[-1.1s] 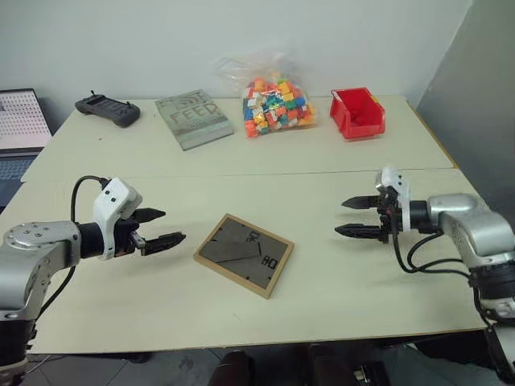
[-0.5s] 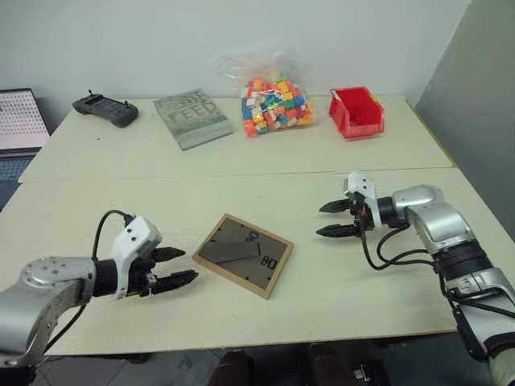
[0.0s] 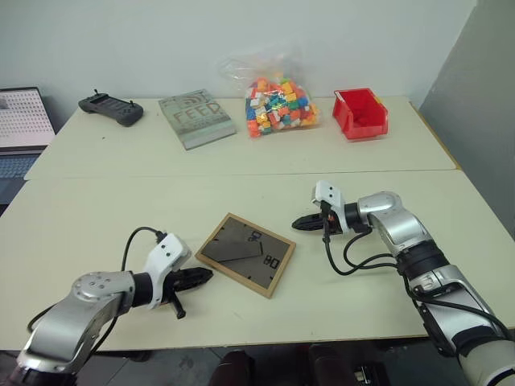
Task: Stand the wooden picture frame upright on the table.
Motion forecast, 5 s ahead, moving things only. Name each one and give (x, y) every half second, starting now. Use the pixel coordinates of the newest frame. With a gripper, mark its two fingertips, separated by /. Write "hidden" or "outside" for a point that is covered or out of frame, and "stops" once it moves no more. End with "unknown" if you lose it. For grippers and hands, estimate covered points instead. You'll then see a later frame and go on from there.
wooden picture frame: (245, 255) (250, 247) (253, 241) (255, 235) (245, 235) (251, 229) (265, 199) (264, 177) (262, 184) (267, 186) (279, 190)
left gripper: (211, 272)/(213, 274) (221, 262)/(223, 264) (227, 258)/(229, 258) (233, 254)/(235, 253) (247, 256)/(249, 249) (252, 254)/(255, 250) (266, 227)/(269, 226) (263, 207)/(266, 206) (257, 212)/(260, 209) (259, 214)/(262, 210) (264, 216)/(267, 212)
right gripper: (292, 224)/(291, 226) (290, 228)/(289, 230) (288, 227)/(287, 229) (286, 226)/(285, 228) (273, 230)/(272, 232) (280, 215)/(279, 217) (284, 154)/(280, 163) (275, 153)/(265, 177) (304, 149)/(293, 183) (303, 159)/(298, 191) (285, 161)/(285, 172)

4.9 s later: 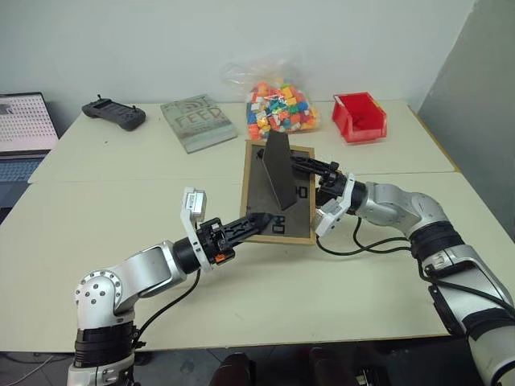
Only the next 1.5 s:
wooden picture frame: (278, 191) (283, 186) (257, 168) (262, 193)
left gripper: (270, 221)/(273, 217) (241, 195)/(243, 191) (220, 210)/(252, 230) (206, 232)/(237, 251)
right gripper: (283, 159)/(282, 171) (293, 169)/(293, 176) (258, 187)/(255, 191) (263, 207)/(261, 211)

